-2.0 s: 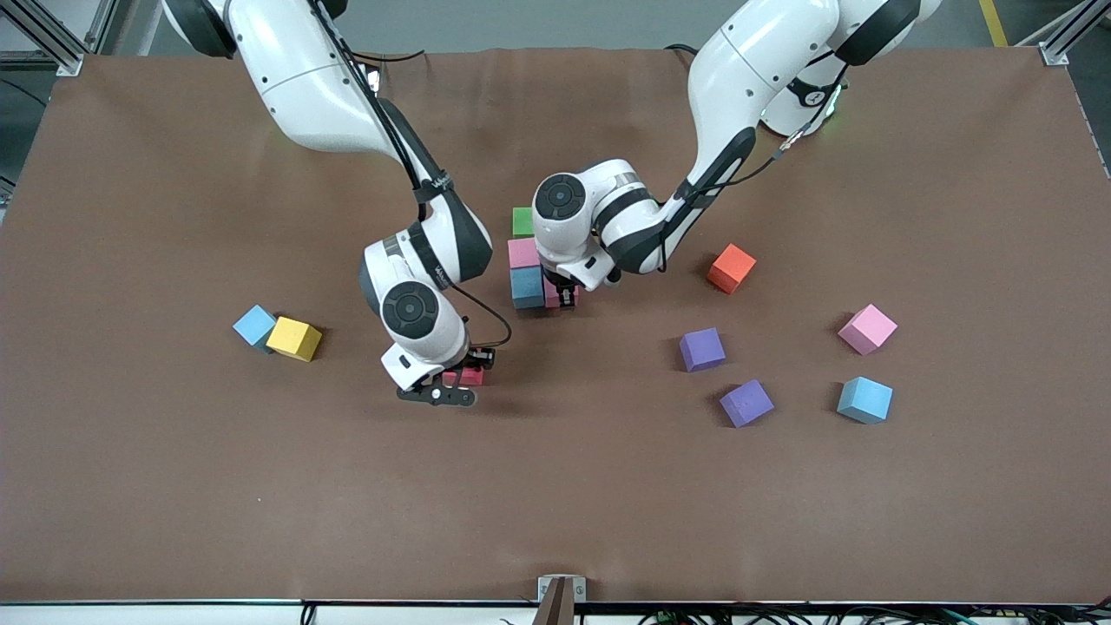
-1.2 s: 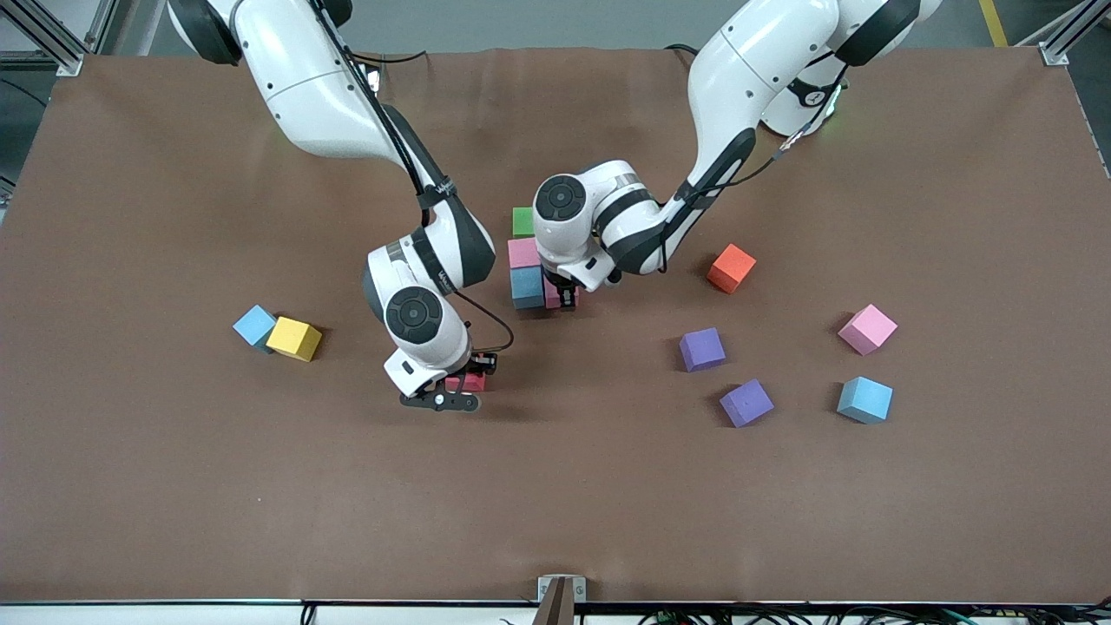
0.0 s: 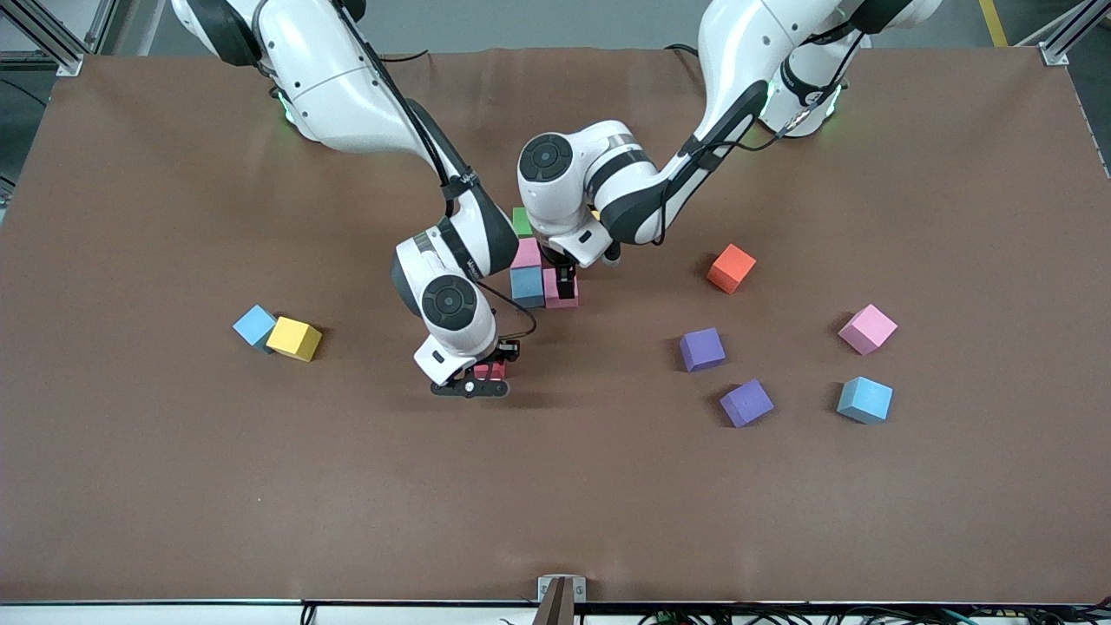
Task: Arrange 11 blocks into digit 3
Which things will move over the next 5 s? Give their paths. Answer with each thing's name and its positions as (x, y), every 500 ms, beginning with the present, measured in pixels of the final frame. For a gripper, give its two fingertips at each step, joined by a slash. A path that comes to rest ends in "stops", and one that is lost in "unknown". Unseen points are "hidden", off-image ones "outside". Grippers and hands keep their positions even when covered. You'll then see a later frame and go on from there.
red block: (490, 366) (490, 366) (510, 351) (521, 339) (525, 333) (527, 331) (531, 328) (534, 324) (534, 322) (532, 320) (526, 314)
purple block: (701, 349) (701, 349) (701, 349) (701, 349) (701, 349) (701, 349) (701, 349) (696, 348) (682, 344) (663, 339) (637, 322)
robot's left gripper: (568, 292)/(566, 249) (626, 324)/(628, 277) (708, 369)/(722, 321) (723, 373)/(756, 338) (702, 375)/(738, 348) (687, 365)/(726, 344) (686, 359)/(727, 342) (684, 359)/(720, 345) (682, 357)/(705, 343) (659, 349)/(676, 328) (636, 336)/(642, 309)
robot's right gripper: (472, 360)/(500, 360) (471, 360)/(500, 361) (499, 342)/(527, 344) (506, 336)/(535, 336) (507, 327)/(536, 325) (508, 326)/(536, 325) (514, 324)/(542, 322) (516, 323)/(544, 321) (512, 317)/(540, 314) (509, 316)/(543, 314) (482, 337)/(531, 337)

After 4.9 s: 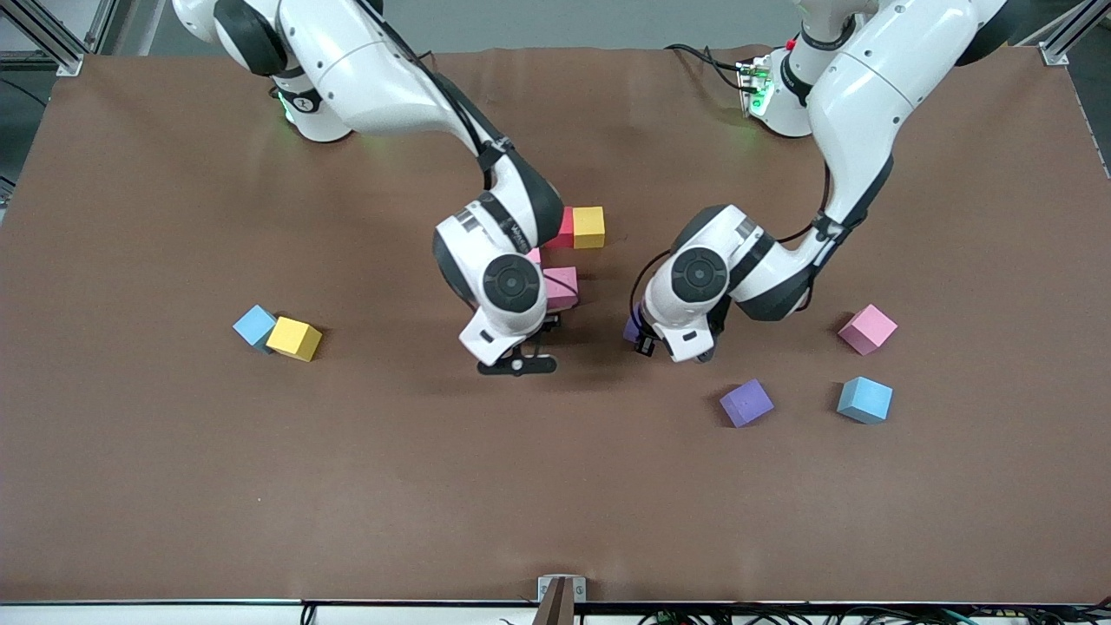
purple block: (642, 326) (618, 307) (605, 296) (596, 289) (595, 288) stops
yellow block: (293, 339) (293, 339) (293, 339) (293, 339) (295, 339) (297, 340) (298, 340) (300, 339) (302, 346) (338, 358) (396, 371)
robot's left gripper: (642, 340)/(651, 314) (621, 321)/(617, 294) (602, 303)/(595, 277) (602, 305)/(596, 279) (600, 304)/(595, 278) (600, 304)/(596, 278) (596, 301)/(592, 276) (593, 299)/(589, 273) (592, 298)/(588, 271) (593, 305)/(588, 264) (602, 292)/(597, 250)
robot's right gripper: (496, 330)/(543, 328) (393, 372)/(446, 374) (290, 376)/(341, 374) (248, 366)/(293, 348) (260, 360)/(285, 318) (280, 354)/(296, 311) (278, 362)/(295, 319) (279, 354)/(302, 316) (287, 351)/(302, 329) (307, 366)/(327, 346) (379, 373)/(405, 363)

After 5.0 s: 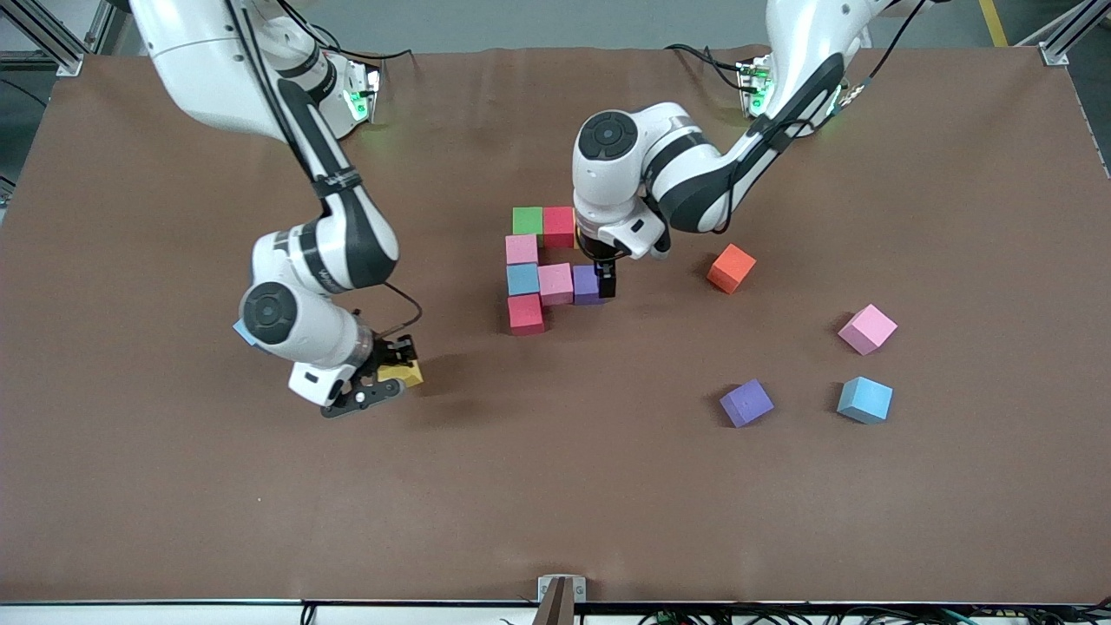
yellow block: (399, 371) (470, 368) (508, 365) (522, 356) stops
purple block: (746, 403) (746, 403) (746, 403) (746, 403) (746, 403) (745, 403) (731, 401) (696, 395) (647, 376) (610, 353) (594, 349)
robot's left gripper: (604, 292)/(599, 249) (671, 325)/(664, 276) (753, 367)/(753, 315) (774, 410)/(782, 362) (756, 414)/(783, 376) (742, 420)/(772, 389) (728, 413)/(757, 386) (707, 415)/(724, 392) (635, 384)/(644, 356) (591, 352)/(591, 323) (584, 354)/(579, 326)
robot's right gripper: (383, 372)/(409, 363) (457, 365)/(483, 364) (498, 360)/(523, 361) (511, 354)/(536, 353) (516, 350)/(541, 347) (514, 351)/(542, 347) (489, 359)/(536, 354) (362, 359)/(415, 357) (246, 350)/(297, 341) (220, 359)/(263, 333) (237, 340)/(272, 309)

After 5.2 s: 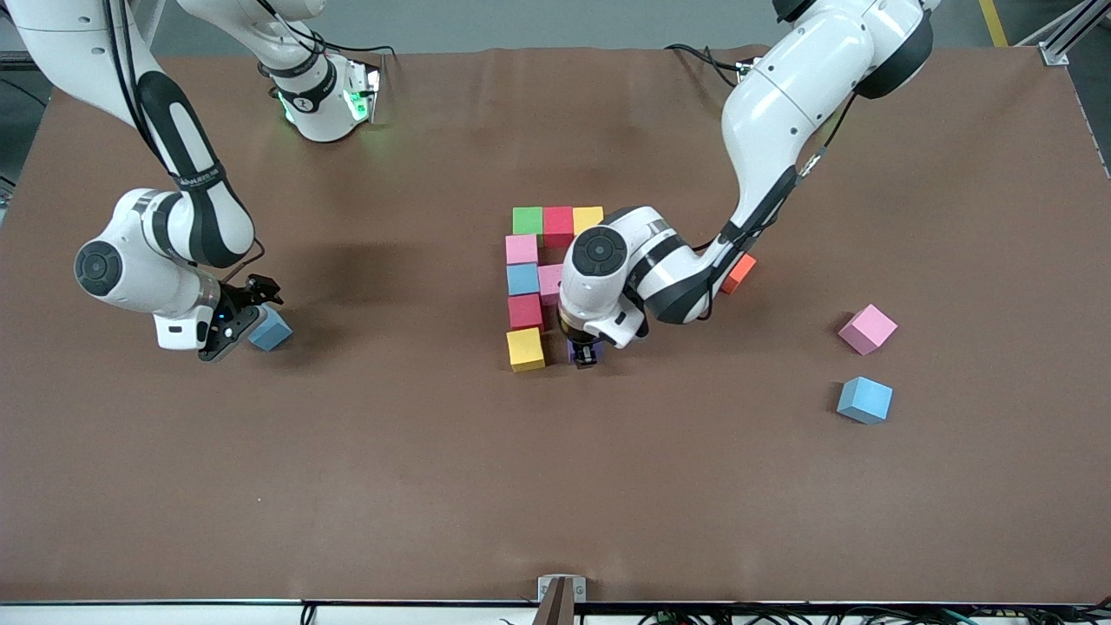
purple block: (587, 347) (580, 350) (578, 352) (575, 351) (572, 349) (566, 350) stops
robot's left gripper: (579, 358)/(573, 331) (573, 366)/(566, 338) (572, 366)/(566, 339) (569, 364)/(564, 337) (566, 363)/(562, 336) (561, 363)/(557, 336) (558, 364)/(554, 337) (557, 366)/(553, 339) (555, 365)/(551, 339) (555, 366)/(551, 338) (554, 376)/(550, 334)
robot's right gripper: (243, 332)/(277, 302) (243, 335)/(276, 304) (244, 336)/(277, 304) (243, 338)/(276, 306) (225, 341)/(261, 308) (203, 323)/(249, 310) (212, 298)/(260, 300) (163, 274)/(218, 277) (80, 229)/(144, 232) (54, 225)/(122, 228) (53, 222)/(123, 225)

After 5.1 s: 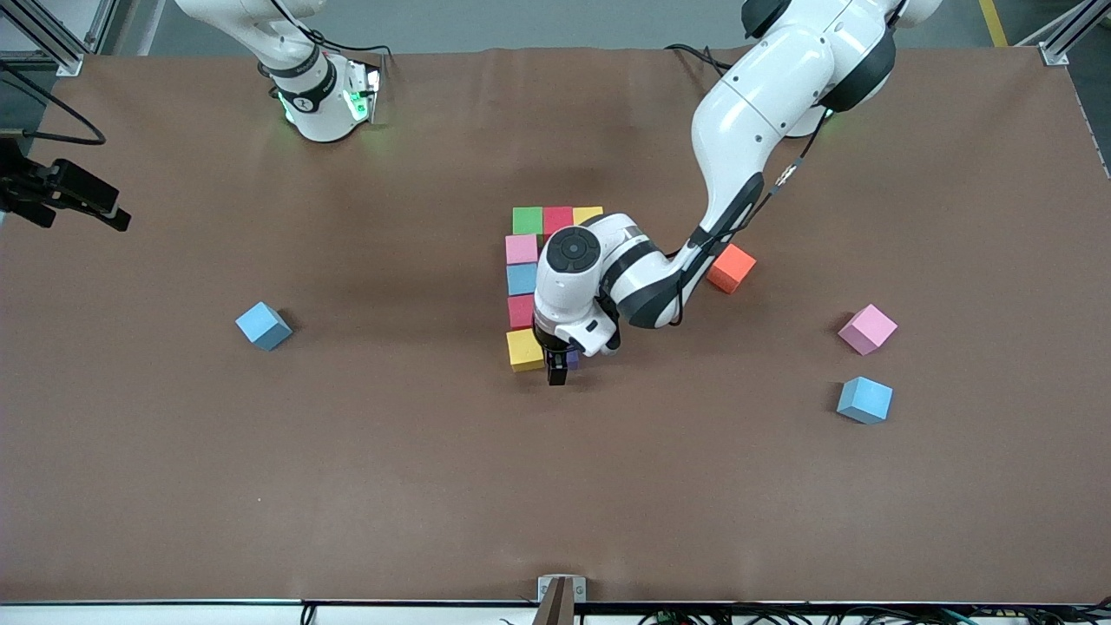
light blue block: (864, 399) (864, 399) (864, 399) hidden hidden (864, 399) (864, 398) (863, 397) (826, 390) (740, 375) (654, 360)
robot's left gripper: (553, 378)/(549, 335) (555, 360)/(556, 315) (620, 404)/(632, 353) (721, 399)/(745, 351) (825, 393)/(856, 351) (837, 389)/(867, 350) (868, 409)/(891, 370) (865, 415)/(884, 376) (862, 407)/(874, 382) (770, 408)/(775, 382) (654, 375)/(655, 349)

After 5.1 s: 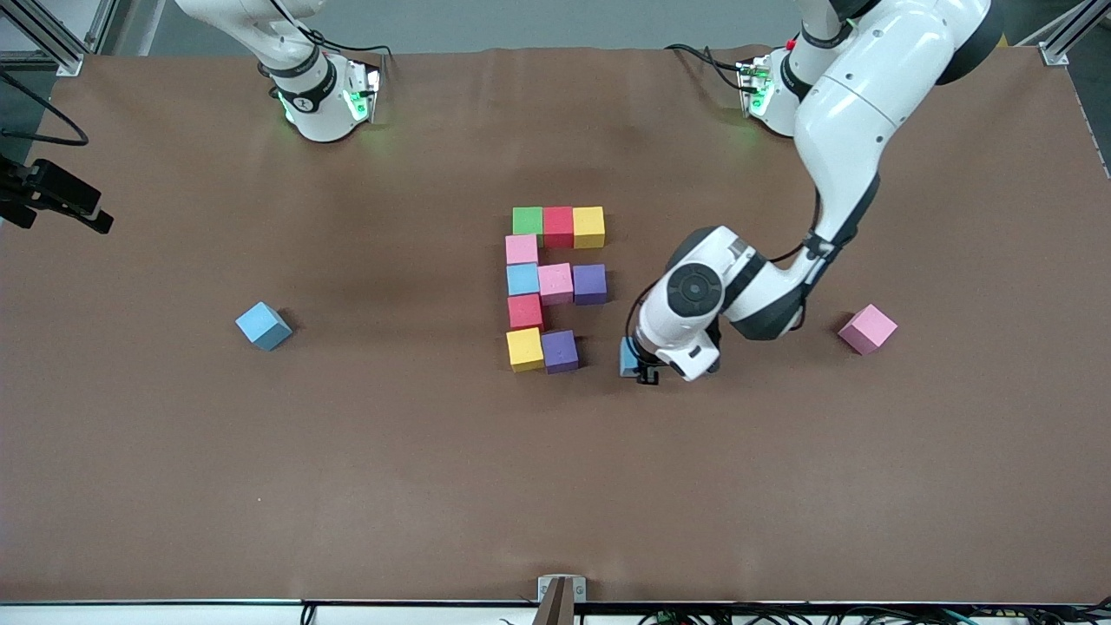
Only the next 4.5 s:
light blue block: (637, 358) (619, 356) (600, 355) stops
robot's left gripper: (639, 370)/(639, 344) (604, 360)/(602, 335) (598, 367)/(595, 342) (593, 365)/(591, 340) (596, 378)/(594, 335) (618, 378)/(624, 328) (694, 350)/(716, 298) (811, 322)/(852, 274) (911, 248)/(975, 212) (973, 195)/(1048, 181)

